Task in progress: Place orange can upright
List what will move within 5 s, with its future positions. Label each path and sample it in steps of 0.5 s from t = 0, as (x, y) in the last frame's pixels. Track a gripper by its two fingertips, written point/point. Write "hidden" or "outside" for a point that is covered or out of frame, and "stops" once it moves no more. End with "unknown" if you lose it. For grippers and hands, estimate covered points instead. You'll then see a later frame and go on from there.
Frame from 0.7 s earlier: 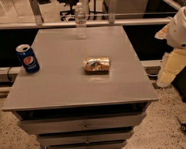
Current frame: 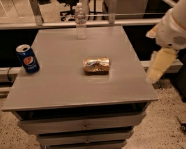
orange can: (97, 64) (97, 64) (97, 64) (97, 64) (97, 64) (97, 64) (97, 63) (98, 55) (100, 49) (101, 46) (104, 47)
robot gripper: (150, 81)/(147, 35) (131, 81)/(128, 36) (111, 81)/(110, 37) (96, 83)/(95, 40) (92, 85)/(92, 47) (91, 82)/(91, 49) (91, 75)/(92, 57) (91, 64)/(92, 48) (92, 56)/(94, 41) (93, 51)/(96, 36) (96, 50)/(101, 36)

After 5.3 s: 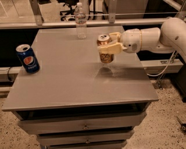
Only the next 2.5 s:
orange can: (105, 49) (107, 51) (106, 54) (105, 57) (105, 58) (105, 58)
robot gripper: (99, 49)/(103, 37) (100, 51)/(105, 39) (100, 54)/(105, 42) (100, 60)/(105, 44) (104, 67)/(107, 41) (120, 66)/(122, 38)

